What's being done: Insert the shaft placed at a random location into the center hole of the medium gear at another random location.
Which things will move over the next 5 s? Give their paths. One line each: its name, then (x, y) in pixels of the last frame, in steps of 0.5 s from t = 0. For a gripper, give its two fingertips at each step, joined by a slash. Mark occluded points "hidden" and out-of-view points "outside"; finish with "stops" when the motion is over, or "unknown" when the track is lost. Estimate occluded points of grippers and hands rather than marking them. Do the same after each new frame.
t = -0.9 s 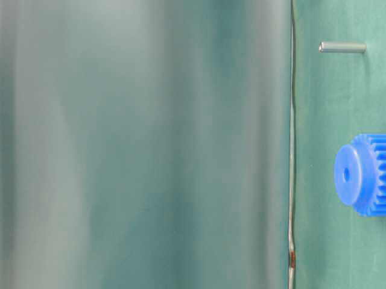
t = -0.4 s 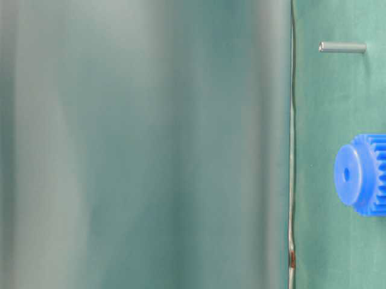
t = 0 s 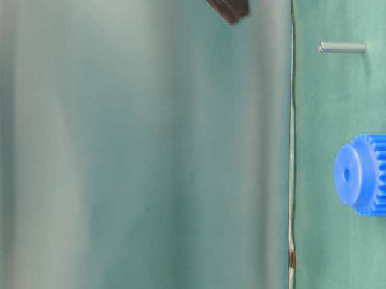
silver metal shaft: (343, 47) (343, 47) (343, 47) (328, 48) (303, 50) (279, 52) (280, 81) (289, 118) (296, 152) (298, 175) (313, 176)
black robot gripper: (245, 14)/(235, 23) (317, 43)/(299, 41) (324, 51)/(309, 48) (312, 56)/(301, 53) (287, 58)/(280, 55) (262, 60)/(258, 57) (261, 90)/(259, 87) (268, 127)/(265, 125) (274, 162)/(271, 160) (276, 186)/(273, 183) (290, 187)/(286, 184)

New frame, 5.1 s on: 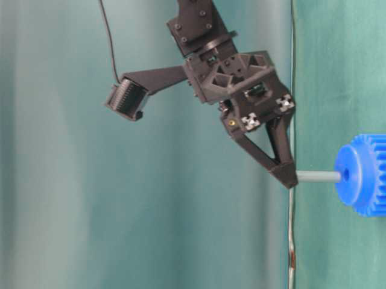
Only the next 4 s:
silver metal shaft: (316, 176) (329, 176) (353, 175) (362, 175) hidden hidden (362, 175) stops
black robot gripper: (293, 187)/(289, 184) (307, 187)/(303, 184) (332, 185)/(327, 182) (343, 185)/(339, 182) (350, 189)/(335, 178) (324, 183)/(307, 170) (272, 170)/(262, 159) (250, 124)/(243, 116) (248, 102)/(240, 98)

